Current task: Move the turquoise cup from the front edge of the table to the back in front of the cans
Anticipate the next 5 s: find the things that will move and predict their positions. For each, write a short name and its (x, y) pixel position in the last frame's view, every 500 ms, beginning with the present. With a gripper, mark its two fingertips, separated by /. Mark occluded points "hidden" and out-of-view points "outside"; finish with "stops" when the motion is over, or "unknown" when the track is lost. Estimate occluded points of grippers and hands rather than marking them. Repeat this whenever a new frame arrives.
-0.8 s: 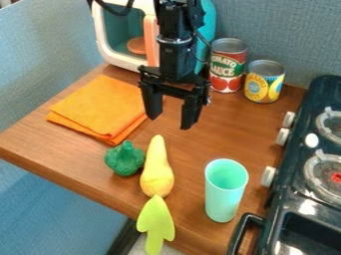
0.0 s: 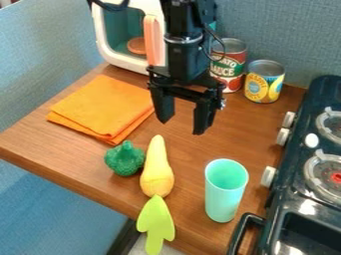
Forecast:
turquoise cup: (226, 190) (226, 190) (226, 190) (226, 190) (228, 190) (233, 191) (230, 187) (238, 142) (249, 109) (252, 103) (251, 105)
black robot gripper: (164, 122)/(198, 134) (165, 126)/(200, 146) (185, 146)/(219, 170) (192, 156)/(226, 180) (198, 164)/(231, 187) (202, 172)/(232, 188) (206, 175)/(218, 178) (215, 132)/(228, 131) (227, 103)/(241, 100) (233, 98)/(245, 95) (233, 99)/(245, 97)

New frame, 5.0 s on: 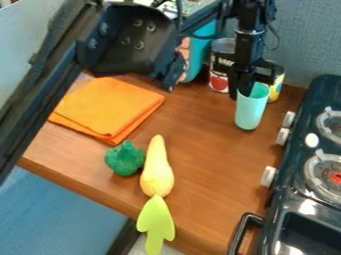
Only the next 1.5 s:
turquoise cup: (251, 105) (251, 110) stops
black robot gripper: (233, 99)/(245, 97) (229, 108)/(249, 103) (213, 94)/(245, 100) (201, 84)/(235, 90)

